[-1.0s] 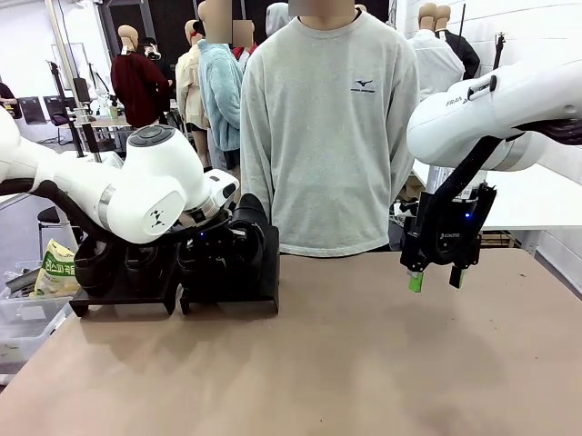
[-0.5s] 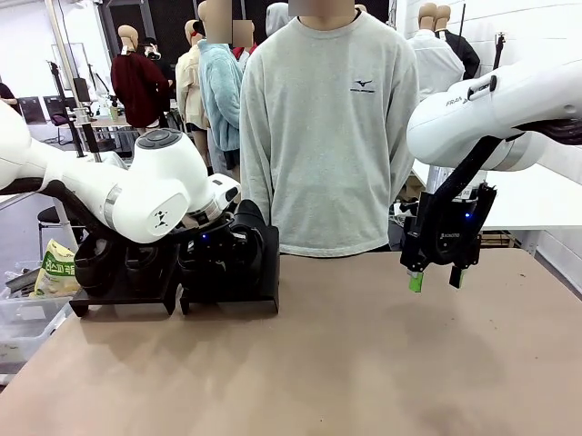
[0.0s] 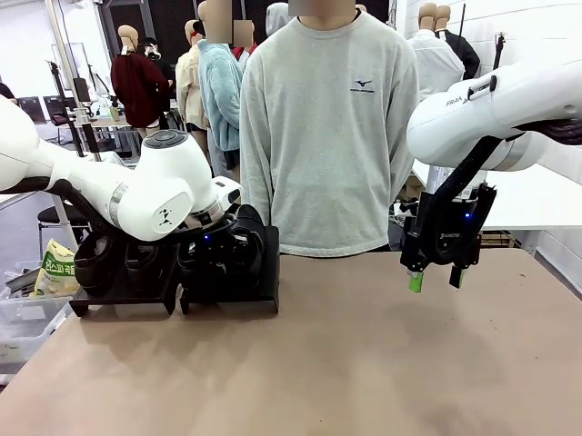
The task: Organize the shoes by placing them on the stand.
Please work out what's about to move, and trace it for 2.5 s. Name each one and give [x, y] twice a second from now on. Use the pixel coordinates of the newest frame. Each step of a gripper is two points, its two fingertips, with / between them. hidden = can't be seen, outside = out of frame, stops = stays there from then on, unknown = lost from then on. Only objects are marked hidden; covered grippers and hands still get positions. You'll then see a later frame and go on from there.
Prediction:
robot's left gripper: [231, 270]/[230, 270] [239, 261]/[224, 263] [248, 248]/[215, 253] stops

